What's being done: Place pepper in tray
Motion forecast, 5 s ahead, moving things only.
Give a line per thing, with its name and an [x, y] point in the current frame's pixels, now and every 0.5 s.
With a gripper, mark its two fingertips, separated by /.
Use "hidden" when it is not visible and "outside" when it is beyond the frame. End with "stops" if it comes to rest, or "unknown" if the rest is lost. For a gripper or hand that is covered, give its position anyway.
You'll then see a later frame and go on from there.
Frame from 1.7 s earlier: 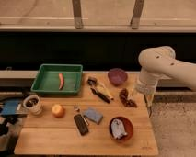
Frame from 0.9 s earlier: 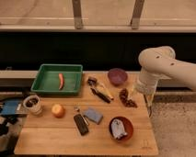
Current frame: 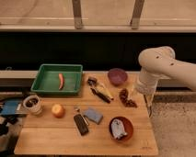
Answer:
robot's right gripper: [130, 100]/[151, 106] [130, 100]/[151, 106] [120, 91]/[140, 96] [101, 82]/[119, 84] [95, 79]/[112, 81] [93, 78]/[110, 79] [81, 73]/[98, 73] [75, 70]/[90, 69] [71, 68]/[86, 68] [72, 68]/[87, 68] [65, 71]/[81, 70]

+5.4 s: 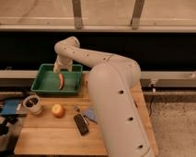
red chili pepper: [62, 81] [62, 81] [62, 81] [62, 81] [62, 81] [60, 82] [58, 82] [58, 81] [61, 77] [63, 71] [64, 67]
robot's right gripper: [57, 72]/[72, 70] [55, 74]/[70, 72] [55, 75]/[70, 74] [53, 76]/[67, 75] [52, 79]/[66, 78] [53, 82]/[64, 81] [58, 82]/[59, 82] [59, 81]/[60, 81] [63, 76]/[64, 76] [68, 67]/[69, 67] [69, 62]/[70, 62]

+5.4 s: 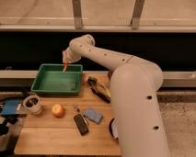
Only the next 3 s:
red chili pepper: [65, 64] [63, 69] [60, 75] [58, 79] [58, 81] [58, 82] [59, 82]
robot's right gripper: [69, 62]/[70, 62] [68, 66]/[69, 66] [64, 72]/[65, 72] [60, 78]/[63, 78] [55, 80]/[66, 81] [53, 79]/[69, 81] [56, 73]/[73, 74]

